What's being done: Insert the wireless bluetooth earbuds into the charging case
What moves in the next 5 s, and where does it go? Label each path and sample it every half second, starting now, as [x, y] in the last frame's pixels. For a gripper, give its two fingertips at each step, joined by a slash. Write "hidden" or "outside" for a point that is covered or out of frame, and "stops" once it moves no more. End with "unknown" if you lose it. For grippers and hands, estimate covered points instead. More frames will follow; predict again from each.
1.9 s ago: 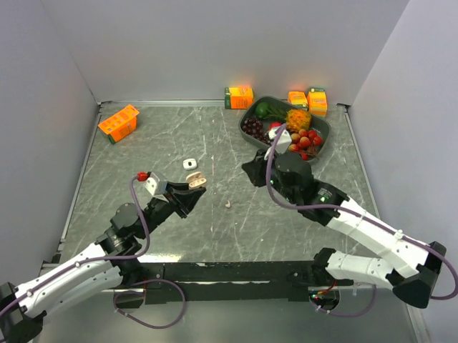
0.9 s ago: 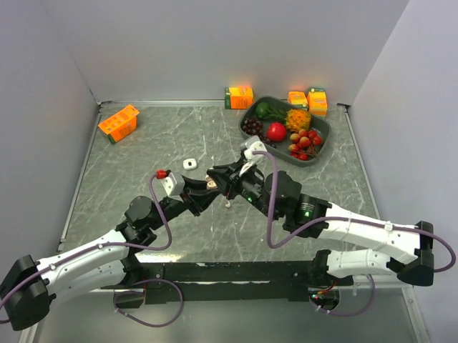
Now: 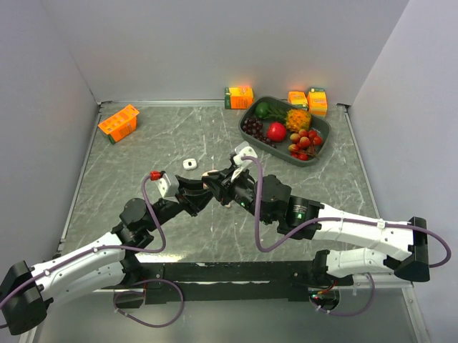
robot's right gripper: [203, 176]/[206, 175] [202, 178]/[204, 176] [200, 176]/[215, 165] [198, 165]/[213, 154] [195, 181]/[218, 165] [194, 181]/[218, 167] [195, 181]/[220, 167] [198, 182]/[222, 168] [201, 184]/[225, 170] [212, 179]/[237, 166] [202, 183]/[227, 168]

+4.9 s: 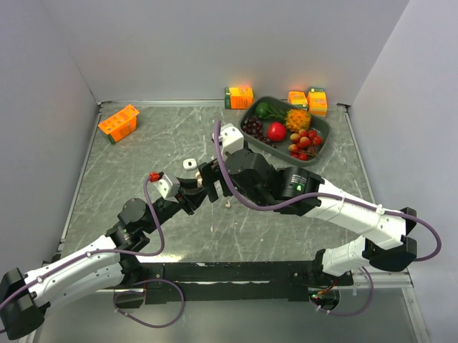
beige charging case: [204, 179] hidden [203, 179] [203, 179] [204, 177] [205, 175] [204, 177] [204, 177] [200, 176] [194, 174] [181, 174]
robot's left gripper: [209, 180]/[213, 184] [209, 179]/[213, 184] [208, 179]/[212, 184] [207, 180]/[211, 185] [209, 177]/[213, 182] [210, 178]/[214, 182] [209, 179]/[213, 183] [209, 179]/[213, 184] [208, 178]/[212, 183] [207, 177]/[211, 182] [182, 175]/[187, 179]
robot's right gripper: [203, 182]/[228, 167] [200, 185]/[224, 170] [202, 182]/[226, 168] [207, 179]/[231, 166] [210, 179]/[235, 165] [203, 185]/[227, 170] [202, 182]/[227, 167] [202, 182]/[227, 167] [204, 181]/[228, 167] [211, 175]/[237, 162] [236, 200]/[254, 193]

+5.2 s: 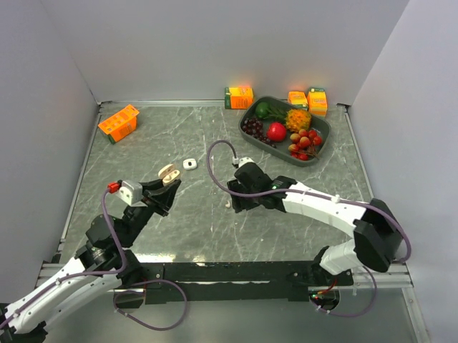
beige charging case: [169, 174] [168, 175] [168, 176] [167, 177] [165, 177] [165, 177] stops
robot's left gripper: [174, 176]/[179, 179] [173, 178]/[178, 181] [173, 178]/[178, 181] [172, 179]/[177, 181] [171, 178]/[176, 181] [170, 179]/[176, 182] [169, 179]/[174, 182] stops
robot's right gripper: [234, 206]/[247, 201] [227, 210]/[238, 208] [225, 207]/[235, 206] [234, 205]/[234, 205] [237, 202]/[246, 197] [233, 203]/[245, 196] [227, 202]/[239, 195] [222, 200]/[231, 195] [225, 197]/[229, 195] [227, 196]/[230, 195] [225, 183]/[229, 183]

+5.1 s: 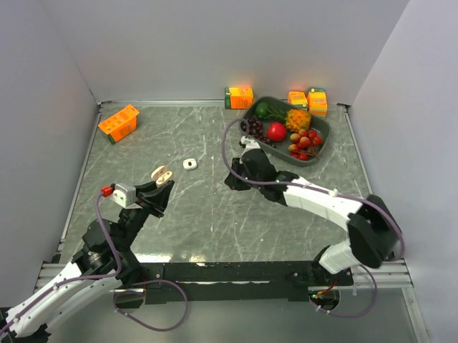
beige charging case: [162, 176] [178, 169] [194, 163] [201, 161] [206, 163] stops
robot's left gripper: [167, 177]/[172, 180] [184, 171]/[189, 175] [199, 165]/[204, 169] [206, 163]/[211, 167] [212, 166]/[216, 170] stops
robot's right gripper: [226, 181]/[229, 181] [223, 153]/[227, 152] [229, 146]/[233, 145] [218, 151]/[222, 150] [213, 153]/[217, 151] [209, 156]/[213, 154] [210, 157]/[214, 155] [205, 158]/[213, 154] [206, 159]/[214, 154] [205, 158]/[210, 155] [207, 158]/[210, 156]

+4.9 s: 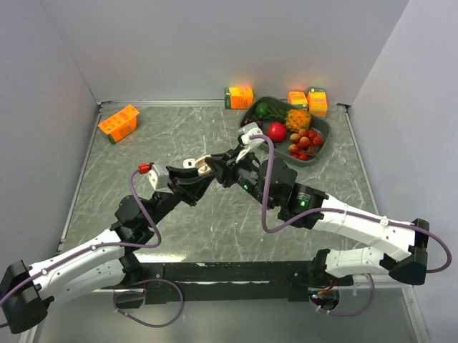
beige charging case: [206, 164] [206, 164] [209, 164] [210, 164] [210, 165] [210, 166] [212, 169] [212, 170] [212, 173] [214, 179] [214, 179]
robot's left gripper: [212, 168]/[215, 172] [211, 168]/[215, 172] [215, 168]/[219, 172] [215, 168]/[219, 172] [215, 168]/[219, 173] [215, 169]/[219, 173] [216, 171]/[220, 176] [215, 173]/[219, 177] [215, 177]/[219, 181] [218, 182]/[222, 187] [218, 182]/[222, 187]
robot's right gripper: [206, 158]/[210, 156] [213, 155]/[216, 153] [214, 153]/[218, 150] [213, 156]/[217, 154] [212, 157]/[216, 154] [210, 160]/[214, 158] [212, 164]/[215, 161] [212, 165]/[216, 162] [215, 166]/[218, 163] [213, 169]/[216, 166] [215, 173]/[218, 170]

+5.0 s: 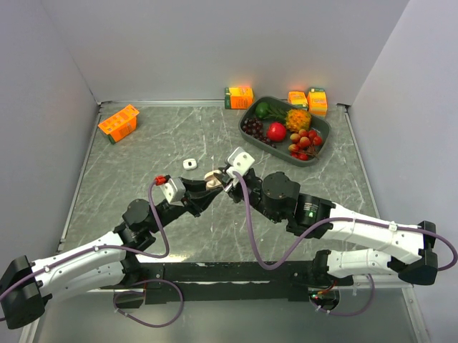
robot's right gripper: [215, 172]/[217, 169] [215, 174]/[218, 171] [215, 174]/[218, 171] [215, 174]/[218, 171] [214, 174]/[217, 171] [214, 175]/[217, 172] [213, 177]/[222, 169] [213, 176]/[233, 158] [221, 167]/[238, 154] [221, 171]/[238, 161] [213, 176]/[228, 168]

